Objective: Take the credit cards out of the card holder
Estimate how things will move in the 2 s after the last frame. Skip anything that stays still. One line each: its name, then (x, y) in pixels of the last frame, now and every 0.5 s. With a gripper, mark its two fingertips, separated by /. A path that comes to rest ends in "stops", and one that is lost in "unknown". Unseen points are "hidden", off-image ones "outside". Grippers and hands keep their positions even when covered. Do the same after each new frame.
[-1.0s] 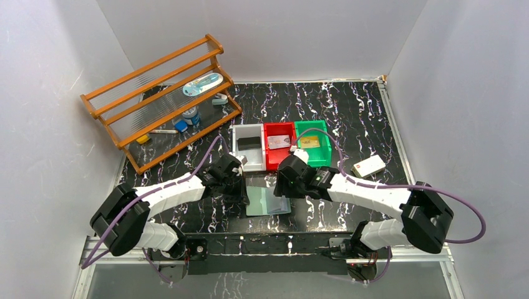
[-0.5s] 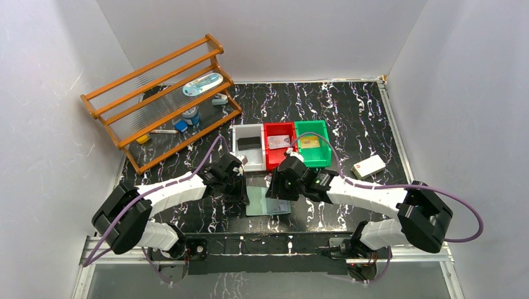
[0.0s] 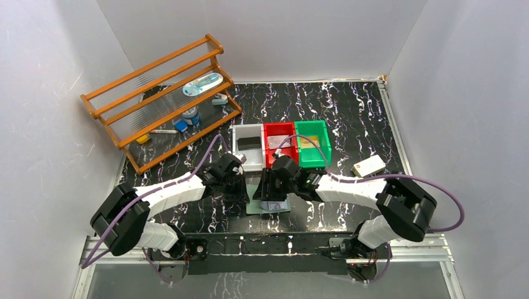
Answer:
robot's left gripper: (248, 201)/(248, 201) (239, 201)/(245, 201) (236, 180)/(248, 179) (246, 168)/(257, 167) (252, 163)/(261, 162)
robot's right gripper: (253, 197)/(264, 198) (249, 200)/(264, 203) (248, 199)/(263, 200) (264, 186)/(272, 188) (263, 197)/(265, 197)

